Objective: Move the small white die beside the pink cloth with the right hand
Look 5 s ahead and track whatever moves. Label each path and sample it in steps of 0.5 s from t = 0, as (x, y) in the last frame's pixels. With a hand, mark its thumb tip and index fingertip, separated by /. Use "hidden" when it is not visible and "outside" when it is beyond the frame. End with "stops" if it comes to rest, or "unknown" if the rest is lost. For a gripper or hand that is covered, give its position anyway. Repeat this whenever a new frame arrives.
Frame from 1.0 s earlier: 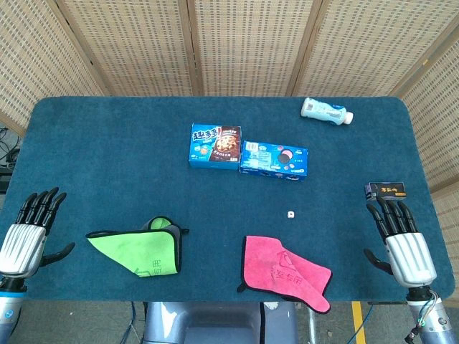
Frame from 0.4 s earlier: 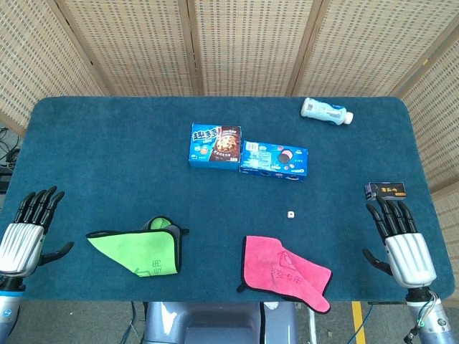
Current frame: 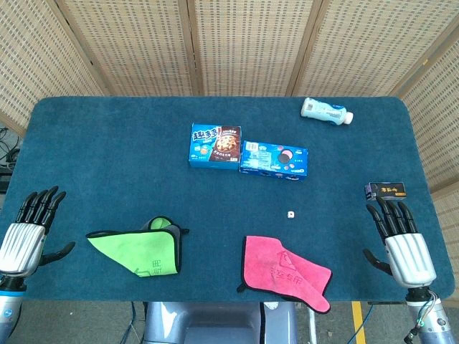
left robot hand: (74, 243)/(65, 193) (75, 243)/(65, 193) (75, 243)/(65, 193) (76, 245)/(69, 194) (78, 246)/(72, 195) stops
right robot hand: (364, 250)/(367, 206) (360, 248)/(364, 204) (337, 234)/(334, 196) (306, 224)/(302, 201) (290, 226)/(285, 206) (290, 222)/(286, 205) (291, 219)/(287, 205) (292, 219)/(288, 206) stops

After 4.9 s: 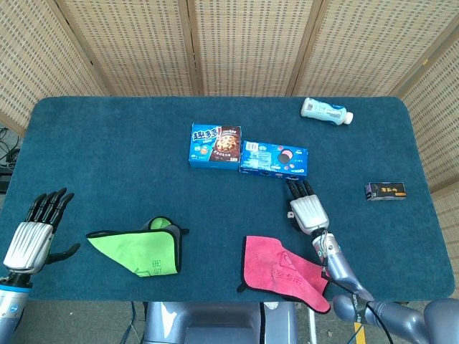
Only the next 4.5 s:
small white die: (290, 214) (290, 215) (292, 212) (290, 201) (289, 191) (278, 202) hidden (354, 261) stops
right robot hand: (291, 219)/(289, 209) (291, 219)/(288, 210) (292, 216)/(290, 207) (291, 205)/(288, 194) (289, 196)/(286, 185) (290, 198)/(280, 173) (300, 205)/(288, 173) (336, 214)/(330, 181) (359, 230)/(356, 193) (386, 245)/(392, 205)

